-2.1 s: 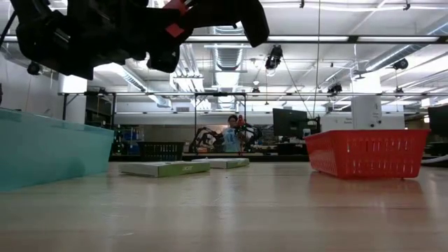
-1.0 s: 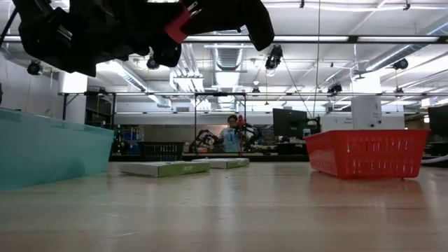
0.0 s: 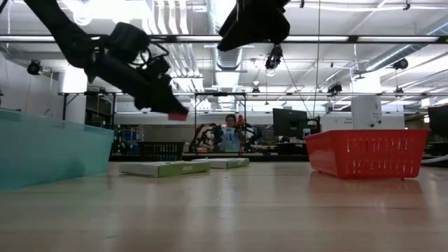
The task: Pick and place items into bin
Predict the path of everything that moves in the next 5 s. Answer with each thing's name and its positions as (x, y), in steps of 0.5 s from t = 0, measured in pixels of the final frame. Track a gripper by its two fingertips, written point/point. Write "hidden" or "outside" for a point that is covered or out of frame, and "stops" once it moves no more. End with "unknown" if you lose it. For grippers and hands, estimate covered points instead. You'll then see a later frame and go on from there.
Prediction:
small red block: (178, 114) (166, 127) hidden hidden hidden hidden hidden hidden hidden hidden hidden
green and white box: (165, 169) (165, 169) (165, 169) (165, 169) (165, 169) (165, 169) (165, 169) (165, 169) (166, 169) (181, 168) (210, 146)
robot's left gripper: (181, 103)/(184, 102) (166, 117)/(170, 118) (168, 112)/(177, 110) (152, 72)/(148, 67) (135, 56)/(135, 56) (117, 62)/(116, 62) (110, 70)/(109, 70) (109, 67)/(109, 67) (110, 70)/(110, 70) stops
robot's right gripper: (219, 50)/(220, 38) (224, 61)/(224, 48) (224, 61)/(224, 49) (232, 70)/(233, 58) (232, 71)/(233, 60) (241, 98)/(241, 86) (200, 114)/(191, 104) (184, 153)/(171, 145) (179, 174)/(169, 168) (192, 181)/(189, 179) (194, 162)/(194, 161)

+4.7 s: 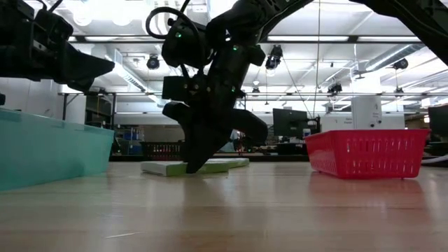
green and white box: (185, 168) (227, 131) (270, 95) (316, 82) (350, 99) (366, 101) (365, 104) (363, 114) (374, 136) stops
robot's right gripper: (191, 180)/(191, 180) (193, 132)/(192, 132) (253, 91)/(253, 91) (306, 83)/(306, 83) (365, 104)/(365, 104) (390, 99)/(390, 99) (404, 106)/(404, 106) (388, 107)/(381, 108) (367, 99)/(350, 98) (396, 103)/(390, 103) (431, 112)/(431, 112)

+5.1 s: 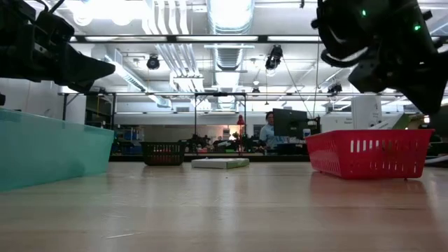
green and white box: (374, 136) (367, 137) (362, 137) (361, 137) (361, 137) (361, 137) (348, 134) (346, 138) stops
red plastic basket: (369, 153) (361, 153) (357, 153) (356, 153) (356, 153) (357, 153) (346, 150) (338, 153) stops
robot's right gripper: (435, 115)/(435, 115) (404, 124)/(404, 124) (375, 114)/(375, 114) (386, 111)/(369, 108) (406, 120)/(372, 112) (401, 136)/(373, 127) (378, 124)/(369, 121) (362, 111)/(362, 111) (365, 105)/(364, 105) (378, 114)/(365, 111) (391, 130)/(362, 120)

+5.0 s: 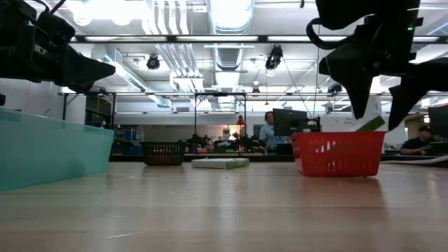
green and white box: (346, 138) (344, 138) (334, 137) (324, 127) (315, 117) (308, 105) (300, 93) (303, 95) (305, 100) (298, 109) (294, 119)
red plastic basket: (338, 153) (336, 153) (326, 149) (324, 151) (322, 153) (319, 153) (317, 153) (316, 153) (316, 153) (311, 153) (310, 153)
robot's right gripper: (391, 130)/(362, 120) (381, 134)/(358, 124) (368, 132)/(357, 126) (359, 124)/(354, 122) (337, 91)/(332, 89) (327, 58)/(326, 59) (322, 67)/(322, 68) (318, 73)/(320, 74) (317, 78)/(320, 79) (304, 89)/(306, 91) (299, 87)/(313, 92)

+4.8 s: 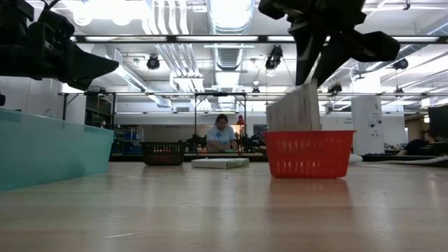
green and white box: (293, 115) (294, 125) (295, 135) (306, 141) (318, 155) stops
green and white box: (221, 163) (221, 163) (221, 163) (221, 163) (221, 163) (221, 163) (221, 163) (221, 163) (224, 163) (230, 163) (227, 165)
red plastic basket: (309, 153) (311, 153) (313, 153) (315, 153) (319, 153) stops
robot's right gripper: (300, 88)/(309, 91) (285, 81)/(300, 89) (273, 100)/(274, 100) (304, 121)/(304, 121) (296, 101)/(296, 101) (265, 104)/(267, 105) (251, 112)/(248, 108) (243, 141)/(238, 138) (241, 161)/(235, 158) (252, 164)/(246, 162) (246, 157)/(243, 157)

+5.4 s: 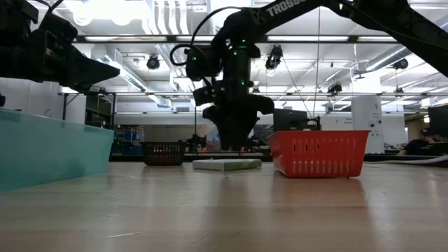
green and white box: (227, 165) (227, 165) (227, 165) (228, 162) (228, 150) (265, 101) (306, 92) (322, 112) (313, 118) (308, 116) (300, 107)
robot's right gripper: (235, 152)/(226, 151) (236, 161)/(221, 159) (242, 170)/(224, 167) (237, 171)/(223, 168) (239, 155)/(227, 153) (279, 102)/(263, 105) (336, 90)/(310, 95) (342, 112)/(316, 115) (334, 118)/(307, 120) (337, 119)/(297, 121) (344, 115)/(297, 116)

